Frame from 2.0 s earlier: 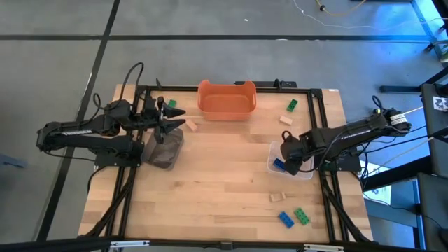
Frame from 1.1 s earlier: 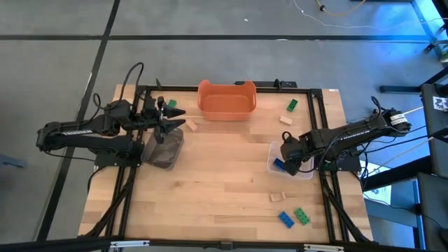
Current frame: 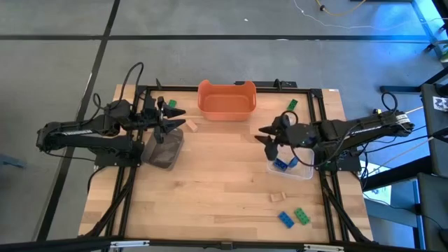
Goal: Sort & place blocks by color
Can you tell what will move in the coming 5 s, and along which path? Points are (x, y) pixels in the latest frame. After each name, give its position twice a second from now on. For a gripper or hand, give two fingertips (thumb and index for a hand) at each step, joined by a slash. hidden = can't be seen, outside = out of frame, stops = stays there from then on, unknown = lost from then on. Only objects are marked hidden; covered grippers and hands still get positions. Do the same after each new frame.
tan block: (286, 120) hidden hidden (286, 120) (286, 120) hidden hidden (251, 129) (249, 129) (241, 128) (228, 127)
robot's left gripper: (185, 112)/(185, 120) (185, 112)/(185, 120) (185, 112)/(185, 120) (185, 112)/(185, 120) (185, 110)/(186, 118) (185, 108)/(185, 116) (185, 109)/(186, 117) (187, 113)/(188, 120) (188, 113)/(188, 121) (209, 127)/(209, 135) (222, 131)/(221, 138)
robot's right gripper: (255, 137)/(258, 131) (249, 133)/(251, 126) (275, 118)/(282, 115) (281, 123)/(287, 119) (281, 124)/(289, 116) (280, 127)/(284, 123) (258, 132)/(260, 129) (247, 129)/(249, 126) (247, 129)/(249, 126) (230, 131)/(231, 128) (218, 128)/(219, 123)

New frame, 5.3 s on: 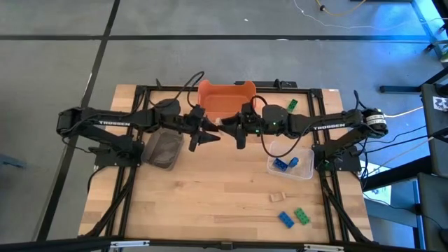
tan block: (220, 126) (219, 125) (205, 122) (190, 118) (181, 115) hidden hidden hidden (169, 148) stops
robot's left gripper: (222, 129)/(221, 137) (224, 124)/(223, 132) (224, 127)/(223, 131) (202, 118)/(202, 123) (170, 124)/(172, 128) (165, 145)/(168, 147) (167, 146)/(172, 150) (173, 125)/(178, 135) (198, 122)/(191, 132) stops
robot's right gripper: (217, 129)/(218, 125) (216, 128)/(217, 123) (216, 127)/(217, 123) (231, 129)/(235, 118) (256, 124)/(264, 114) (259, 122)/(268, 113) stops

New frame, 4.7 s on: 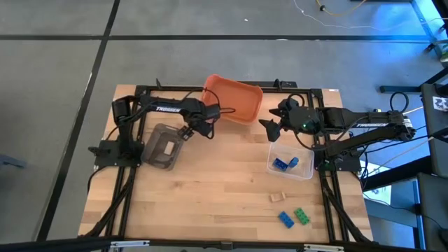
passer-by's hand: outside outside outside (66, 106)/(63, 116) (89, 68)/(84, 77) outside outside outside outside outside outside
robot's left gripper: (198, 124)/(191, 132) (198, 123)/(192, 131) (196, 108)/(193, 118) (179, 110)/(181, 113) (178, 125)/(178, 125) (187, 123)/(187, 123) (184, 111)/(184, 113) (186, 112)/(185, 119) (185, 115)/(183, 122) stops

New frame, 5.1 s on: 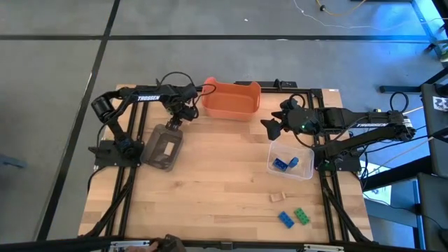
tan block: (186, 119) (185, 118) hidden (187, 96) (185, 116) (173, 131) hidden hidden hidden hidden (160, 148)
robot's left gripper: (184, 118)/(181, 125) (182, 117)/(181, 121) (185, 91)/(185, 96) (185, 103)/(186, 108) (187, 112)/(188, 116) (172, 130)/(173, 135) (153, 143)/(155, 148) (157, 151)/(160, 155) (158, 147)/(163, 154) (174, 125)/(179, 135) (195, 107)/(196, 119)
robot's right gripper: (261, 121)/(271, 114) (261, 121)/(271, 114) (261, 121)/(271, 114) (256, 124)/(264, 114) (251, 124)/(257, 112) stops

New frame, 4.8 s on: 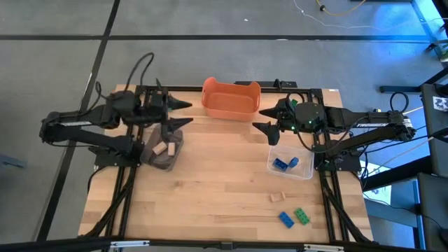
tan block: (277, 197) hidden hidden hidden hidden hidden (274, 194) (235, 137) (231, 132) (226, 131) (220, 135)
robot's left gripper: (192, 106)/(193, 119) (196, 107)/(196, 120) (195, 104)/(196, 116) (195, 104)/(196, 116) (195, 104)/(196, 116) (195, 103)/(196, 115) (195, 103)/(196, 115) (196, 108)/(196, 120) (196, 109)/(196, 121) (217, 124)/(217, 139) (222, 130)/(221, 145)
robot's right gripper: (252, 124)/(259, 113) (252, 124)/(259, 113) (267, 186)/(276, 181) (275, 196)/(290, 193) (281, 195)/(291, 192) (281, 198)/(287, 196) (278, 190)/(279, 189) (239, 135)/(239, 134) (236, 124)/(236, 123) (225, 132)/(225, 132) (220, 136)/(221, 136)

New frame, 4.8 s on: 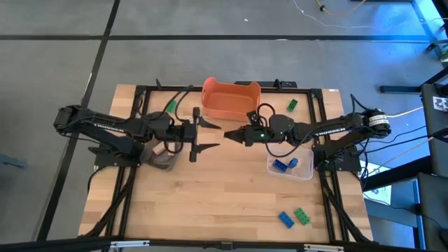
tan block: (221, 135) (218, 134) (214, 134) (201, 129) (184, 123) (173, 126) hidden hidden (160, 155) stops
robot's left gripper: (221, 128)/(220, 144) (222, 131)/(221, 143) (219, 133)/(219, 140) (189, 122)/(189, 128) (183, 120)/(183, 125) (183, 117)/(183, 122) (160, 143)/(163, 145) (159, 153)/(163, 156) (159, 152)/(164, 156) (159, 151)/(166, 156) (176, 121)/(180, 129)
robot's right gripper: (222, 134)/(222, 134) (220, 136)/(220, 136) (220, 137)/(220, 137) (250, 131)/(253, 128) (254, 124)/(256, 115) (255, 124)/(256, 115) (254, 126)/(256, 118) stops

